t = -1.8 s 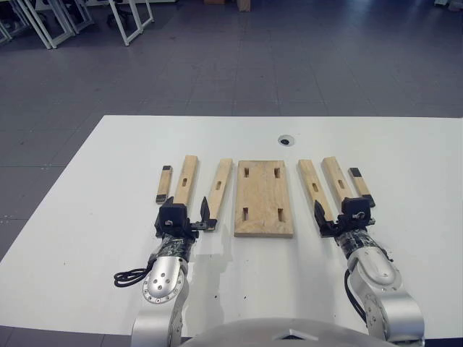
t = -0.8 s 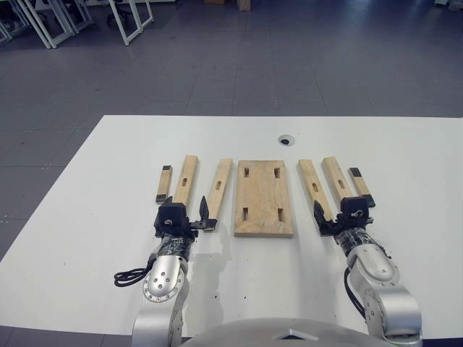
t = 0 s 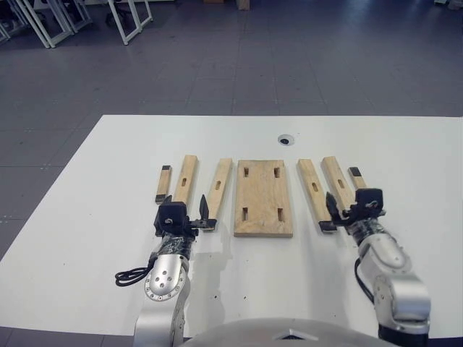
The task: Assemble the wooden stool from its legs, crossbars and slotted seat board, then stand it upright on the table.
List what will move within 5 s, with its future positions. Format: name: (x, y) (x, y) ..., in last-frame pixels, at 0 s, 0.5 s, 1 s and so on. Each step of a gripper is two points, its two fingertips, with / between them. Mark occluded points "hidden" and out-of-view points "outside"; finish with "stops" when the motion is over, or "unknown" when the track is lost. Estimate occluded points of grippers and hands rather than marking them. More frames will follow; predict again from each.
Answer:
short wooden crossbar with black ends: (362, 187) (362, 187) (362, 188) (365, 186) (337, 175) (277, 157) (259, 157) (253, 161) (250, 166) (245, 169) (192, 160)
left gripper: (171, 194)/(203, 194) (175, 196)/(207, 195) (173, 194)/(205, 193) (175, 193)/(206, 192) (197, 179)/(220, 175) (237, 153)/(244, 137) (252, 156)/(260, 141) (254, 158)/(261, 148) (253, 160)/(258, 154) (248, 160)/(252, 155) (189, 151)/(195, 147)
right gripper: (327, 192)/(360, 190) (362, 193)/(387, 188) (359, 193)/(379, 189) (361, 192)/(376, 189) (335, 184)/(347, 179) (278, 170)/(289, 162) (262, 172)/(274, 165) (256, 177)/(269, 169) (253, 181)/(265, 173) (250, 189)/(265, 178) (270, 193)/(294, 182)

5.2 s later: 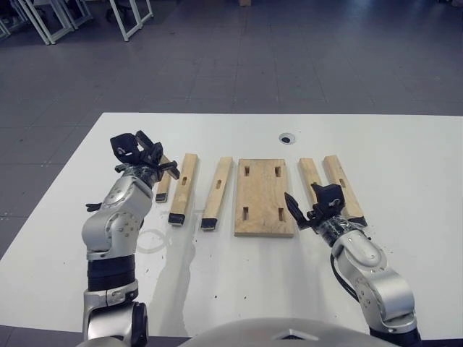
short wooden crossbar with black ends: (158, 155) (171, 161) (170, 164) (177, 174) (178, 181) (173, 184) stops
slotted wooden stool leg: (184, 189) (184, 189) (182, 190) (187, 197) (189, 204) (185, 207) stops
left gripper: (153, 145)/(160, 142) (166, 151)/(174, 150) (165, 153)/(173, 152) (173, 163)/(181, 162) (174, 170)/(183, 169) (167, 172)/(176, 171) (157, 168)/(179, 164) (142, 153)/(174, 149) (128, 112)/(166, 109) (120, 71)/(165, 68) (121, 75)/(167, 72)

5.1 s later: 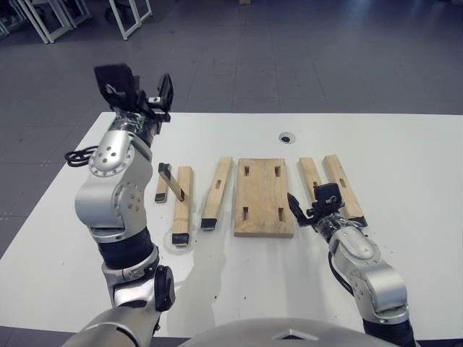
short wooden crossbar with black ends: (171, 184) (172, 184) (157, 156) (142, 127) (165, 86) (228, 67) (254, 95) (263, 97) (276, 96) (293, 95) (301, 94)
slotted wooden stool leg: (182, 206) (184, 207) (170, 179) (156, 151) (193, 108) (273, 85) (298, 114) (306, 120) (316, 121) (330, 121) (336, 119)
left gripper: (122, 75)/(167, 73) (157, 212)/(192, 210) (151, 192)/(179, 190) (145, 171)/(166, 170) (180, 143)/(193, 140) (249, 135)/(256, 129) (267, 162)/(273, 157) (265, 168)/(273, 163) (243, 167)/(257, 167) (224, 173)/(244, 186) (223, 189)/(243, 206)
right gripper: (287, 192)/(315, 186) (289, 201)/(317, 195) (300, 188)/(329, 183) (311, 176)/(340, 171) (303, 150)/(322, 143) (278, 123)/(281, 113) (273, 125)/(278, 117) (278, 124)/(284, 117) (289, 122)/(294, 116) (304, 121)/(308, 115) (310, 119)/(314, 113)

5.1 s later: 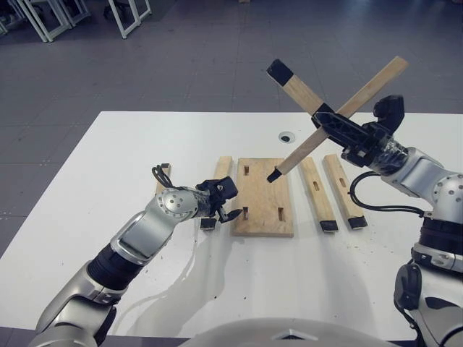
short wooden crossbar with black ends: (302, 93) (297, 105) (291, 116) (288, 133) (293, 165) (286, 172) (271, 177) (265, 174) (267, 168) (278, 172) (283, 176)
slotted wooden stool leg: (337, 119) (332, 126) (327, 134) (324, 147) (324, 179) (317, 185) (303, 185) (298, 180) (299, 172) (312, 180) (317, 187)
wooden seat board with four slots: (263, 198) (259, 214) (255, 231) (251, 244) (251, 245) (248, 243) (247, 243) (247, 238) (248, 233) (253, 236) (256, 240)
left gripper: (223, 192)/(242, 210) (220, 202)/(233, 224) (217, 211)/(223, 238) (215, 219)/(215, 248) (214, 217)/(217, 247) (212, 219)/(216, 248) (213, 221)/(217, 249) (214, 221)/(219, 246) (215, 219)/(221, 242) (214, 216)/(228, 236) (213, 219)/(230, 238)
right gripper: (312, 119)/(315, 113) (307, 127)/(312, 122) (302, 136)/(309, 132) (299, 151)/(308, 147) (301, 184)/(310, 180) (293, 191)/(304, 184) (280, 195)/(291, 182) (275, 192)/(287, 178) (275, 187)/(289, 172) (320, 197)/(341, 177) (330, 168)/(357, 156)

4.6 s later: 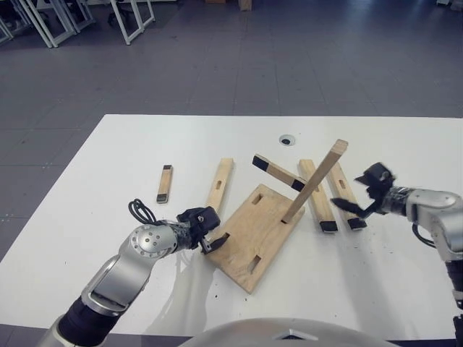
short wooden crossbar with black ends: (281, 173) (283, 177) (286, 181) (283, 179) (281, 179) (276, 176) (273, 171) (269, 166) stops
slotted wooden stool leg: (315, 182) (317, 188) (320, 193) (319, 188) (318, 187) (312, 182) (308, 173) (305, 165) (303, 161) stops
slotted wooden stool leg: (344, 192) (344, 192) (344, 192) (344, 192) (344, 192) (344, 192) (344, 192) (344, 192) (343, 192) (343, 192) (381, 132)
left gripper: (213, 215)/(229, 235) (213, 219)/(231, 239) (213, 223)/(232, 242) (213, 223)/(233, 242) (213, 223)/(232, 242) (212, 223)/(231, 242) (206, 207)/(229, 223) (200, 191)/(228, 204) (198, 183)/(227, 192) (198, 179)/(228, 186) (207, 169)/(232, 173)
right gripper: (331, 200)/(354, 179) (330, 160)/(357, 151) (330, 121)/(360, 123) (402, 20)/(418, 33) (321, 252)/(335, 222) (288, 241)/(300, 214) (295, 217)/(312, 195) (303, 194)/(325, 177) (316, 192)/(338, 180) (332, 205)/(352, 199) (371, 157)/(393, 159)

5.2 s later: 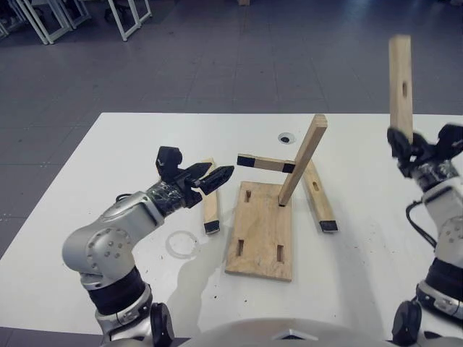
short wooden crossbar with black ends: (268, 164) (268, 164) (268, 164) (268, 164) (267, 164) (265, 164) (265, 174) (265, 178) (262, 177) (261, 174) (260, 172)
slotted wooden stool leg: (303, 161) (303, 161) (303, 161) (303, 161) (302, 161) (299, 160) (295, 158) (293, 160) (289, 159) stops
slotted wooden stool leg: (402, 98) (294, 129) (234, 159) (231, 156) (223, 151) (209, 147) (203, 164) (213, 180) (221, 186) (223, 182) (229, 179)
wooden seat board with four slots: (261, 231) (261, 231) (261, 231) (261, 231) (262, 231) (262, 231) (284, 238) (288, 241) (286, 240) (284, 237) (283, 234)
left gripper: (212, 163)/(234, 167) (232, 152)/(248, 158) (259, 151)/(259, 155) (253, 144)/(256, 146) (242, 140)/(248, 139) (228, 138)/(234, 137) (226, 156)/(232, 165) (232, 171)/(242, 184) (237, 177)/(248, 188) (239, 174)/(250, 185) (244, 171)/(254, 184)
right gripper: (389, 128)/(412, 132) (317, 175)/(331, 167) (270, 212)/(279, 196) (272, 207)/(275, 190) (275, 216)/(280, 198) (279, 240)/(293, 219) (309, 242)/(326, 221) (315, 240)/(332, 219) (312, 238)/(329, 217) (310, 236)/(326, 216) (309, 234)/(326, 215)

